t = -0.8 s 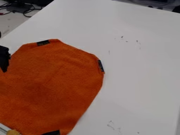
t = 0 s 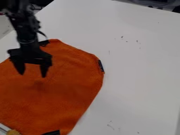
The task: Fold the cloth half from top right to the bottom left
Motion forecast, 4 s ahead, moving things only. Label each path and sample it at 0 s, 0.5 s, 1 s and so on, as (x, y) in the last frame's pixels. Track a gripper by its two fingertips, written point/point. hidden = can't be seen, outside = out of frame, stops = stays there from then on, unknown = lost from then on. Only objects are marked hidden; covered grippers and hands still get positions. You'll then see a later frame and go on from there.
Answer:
orange cloth: (47, 87) (47, 87) (47, 87) (47, 86) (47, 86) (45, 85) (40, 83) (31, 84) (26, 84)
black robot gripper: (22, 75)/(44, 78) (51, 68)/(72, 71) (80, 62)/(101, 65) (94, 62)/(109, 64) (97, 66)/(103, 67) (93, 57)/(96, 58) (72, 42)/(75, 42) (34, 50)/(37, 49) (16, 72)/(19, 70)

